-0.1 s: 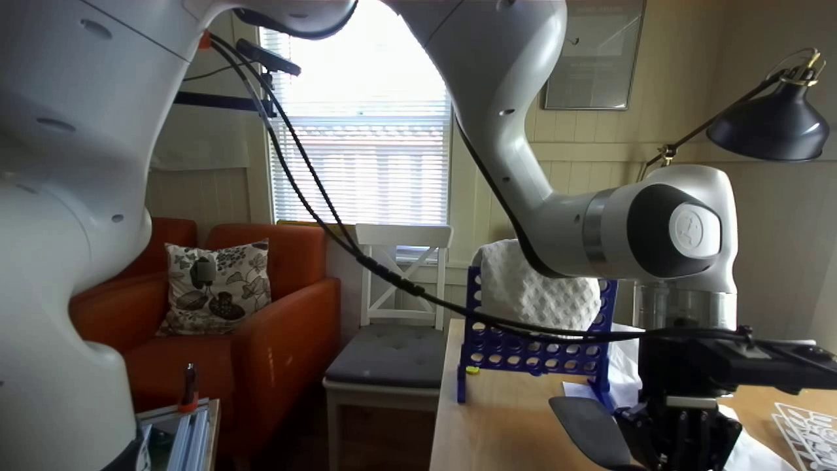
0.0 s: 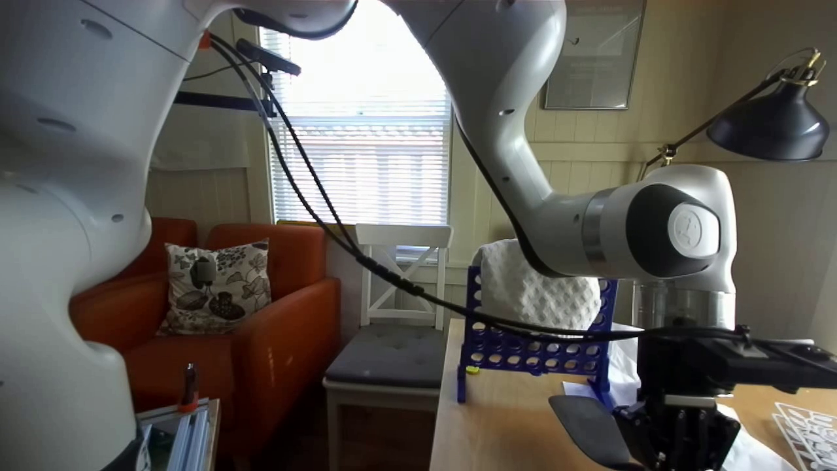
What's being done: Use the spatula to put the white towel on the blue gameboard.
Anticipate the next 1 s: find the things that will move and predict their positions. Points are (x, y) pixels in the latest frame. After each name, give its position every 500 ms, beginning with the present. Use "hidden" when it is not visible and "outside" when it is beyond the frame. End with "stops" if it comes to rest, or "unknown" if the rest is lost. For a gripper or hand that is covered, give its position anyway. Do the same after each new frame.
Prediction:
dark gray spatula: (599, 437) (576, 426) (568, 432)

